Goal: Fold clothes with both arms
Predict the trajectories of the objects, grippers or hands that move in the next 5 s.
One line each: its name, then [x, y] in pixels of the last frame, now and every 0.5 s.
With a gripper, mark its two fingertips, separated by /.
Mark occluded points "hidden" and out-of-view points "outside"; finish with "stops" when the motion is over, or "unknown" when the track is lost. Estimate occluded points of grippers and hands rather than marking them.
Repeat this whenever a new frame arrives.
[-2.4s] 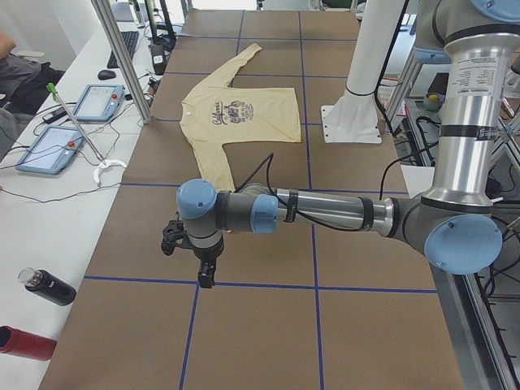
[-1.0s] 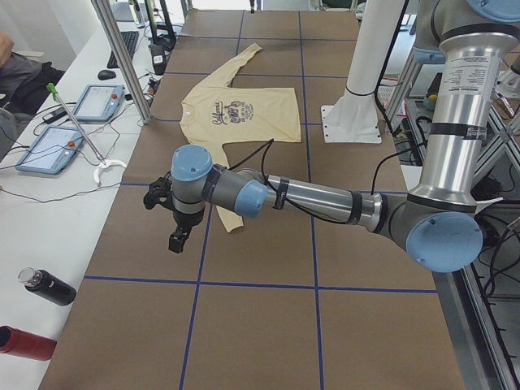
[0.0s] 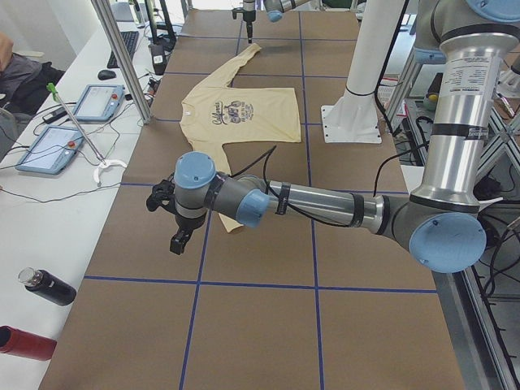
robot's left gripper: [181, 250]/[196, 225] [182, 245]/[198, 221] [182, 243]/[198, 219] [182, 243]/[198, 218] [186, 238]/[202, 214] stops
robot's right gripper: [251, 44]/[250, 38] [254, 48]/[253, 42] [255, 49]/[255, 43] [256, 49]/[256, 43] [257, 50]/[257, 45] [257, 49]/[257, 46] [255, 48]/[255, 48] [252, 47]/[252, 47] [243, 49]/[243, 49] [232, 61]/[232, 61] [216, 70]/[216, 70]

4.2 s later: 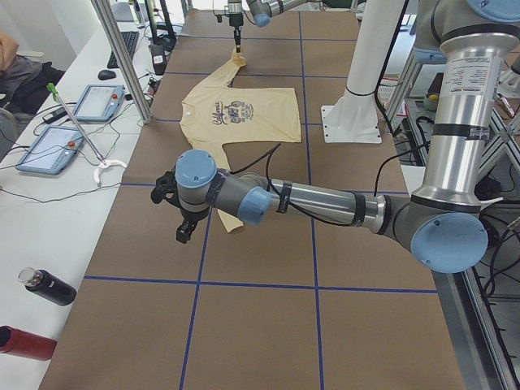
robot's left gripper: [187, 237]/[202, 212] [187, 238]/[202, 213] [187, 238]/[202, 213] [187, 238]/[202, 213] [188, 239]/[202, 214] [188, 240]/[202, 215] [187, 237]/[201, 212] [194, 216]/[204, 192] [211, 200]/[214, 178] [220, 213]/[222, 193] [222, 231]/[225, 211]
robot's right gripper: [239, 53]/[239, 53] [227, 65]/[227, 65] [209, 75]/[209, 75] [201, 90]/[201, 89] [206, 106]/[206, 106] [214, 117]/[214, 115] [214, 118]/[215, 111] [214, 103]/[217, 95] [226, 80]/[227, 71] [232, 65]/[232, 55] [234, 62]/[234, 52]

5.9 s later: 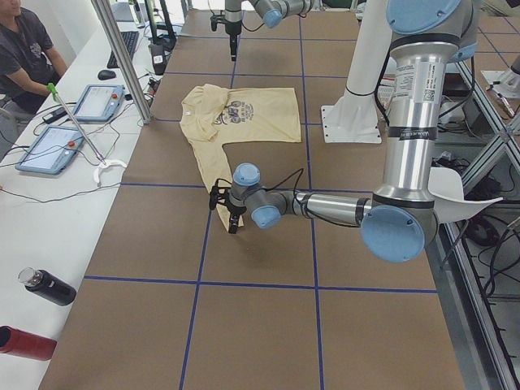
robot's left gripper: [231, 231]/[233, 212] [233, 235]/[236, 216] [234, 234]/[236, 219] [234, 227]/[235, 218] [234, 212]/[234, 212] [234, 179]/[234, 178] [216, 135]/[216, 134] [205, 87]/[205, 87] [206, 67]/[206, 66] [211, 80]/[211, 79] [217, 87]/[217, 86]
robot's right gripper: [234, 62]/[234, 52] [235, 62]/[235, 52] [235, 62]/[235, 52] [235, 62]/[235, 52] [235, 62]/[235, 52] [237, 61]/[237, 51] [243, 57]/[244, 48] stops

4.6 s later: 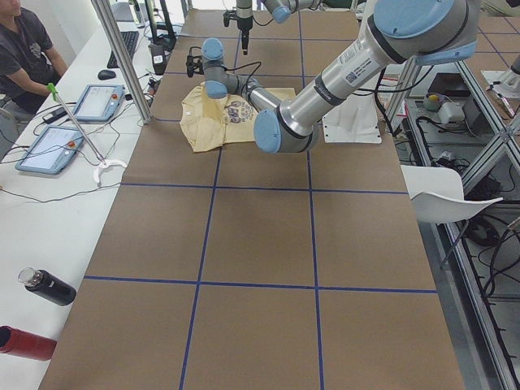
robot's left gripper: [211, 83]/[211, 83] [219, 86]/[219, 85] [224, 81]/[225, 72] [224, 81]/[226, 64] [230, 92]/[231, 75] [247, 109]/[246, 91] [258, 123]/[257, 105] [267, 126]/[265, 109] [269, 123]/[268, 106] stops
robot's right gripper: [246, 55]/[247, 46] [245, 56]/[246, 46] [244, 55]/[245, 45] [243, 53]/[245, 44] [246, 58]/[247, 50] [258, 69]/[260, 62] [275, 82]/[276, 76] [288, 90]/[290, 83] [291, 91]/[293, 83] [293, 94]/[295, 86] [295, 95]/[296, 89]

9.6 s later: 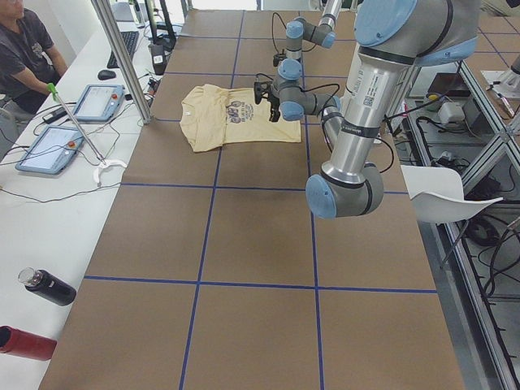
robot's left gripper: [270, 120]/[269, 102] [270, 120]/[269, 102] [271, 123]/[270, 105] [289, 137]/[285, 121] [302, 141]/[297, 128] [300, 141]/[297, 129] [299, 142]/[295, 130] stops
robot's right gripper: [291, 94]/[292, 89] [292, 92]/[292, 91] [291, 89]/[291, 89] [290, 88]/[290, 87] [289, 87]/[289, 87] [287, 85]/[287, 85] stops

